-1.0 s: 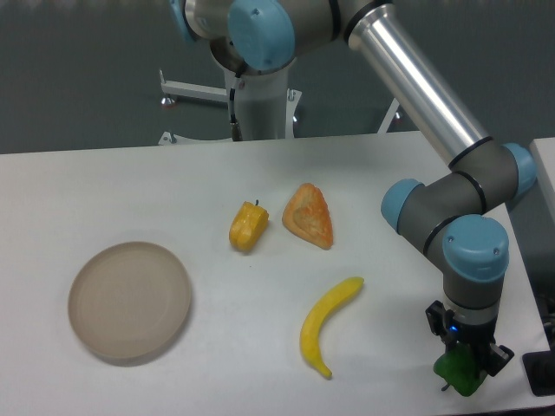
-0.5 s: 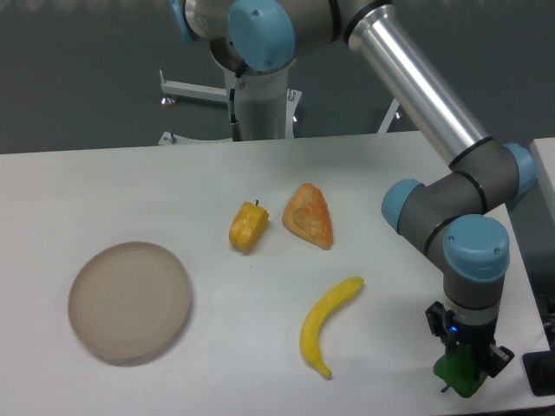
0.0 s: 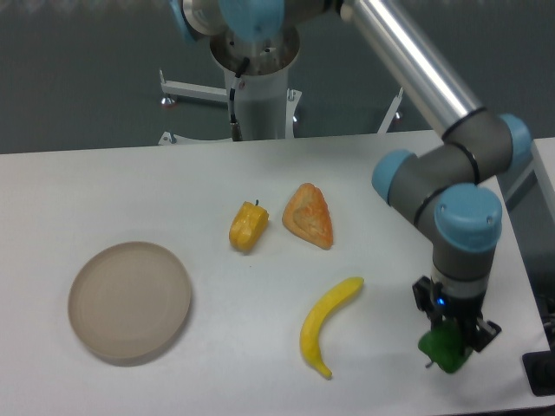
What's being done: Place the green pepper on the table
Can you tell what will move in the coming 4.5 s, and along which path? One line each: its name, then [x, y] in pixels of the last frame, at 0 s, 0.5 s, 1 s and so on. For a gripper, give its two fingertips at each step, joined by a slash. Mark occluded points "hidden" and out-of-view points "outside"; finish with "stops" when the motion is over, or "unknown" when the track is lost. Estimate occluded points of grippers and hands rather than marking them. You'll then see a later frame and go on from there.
green bell pepper: [446, 347] [429, 281] [419, 232] [402, 226] [396, 228] [395, 229] [394, 231] [396, 235] stops
gripper: [458, 350]/[446, 340] [437, 280]/[425, 272] [428, 232]/[418, 224] [410, 227]/[400, 219] [404, 228]/[394, 221] [402, 230]/[392, 222] [402, 232]/[391, 223] [422, 237]/[390, 212] [441, 239]/[402, 209] [449, 268]/[407, 237]

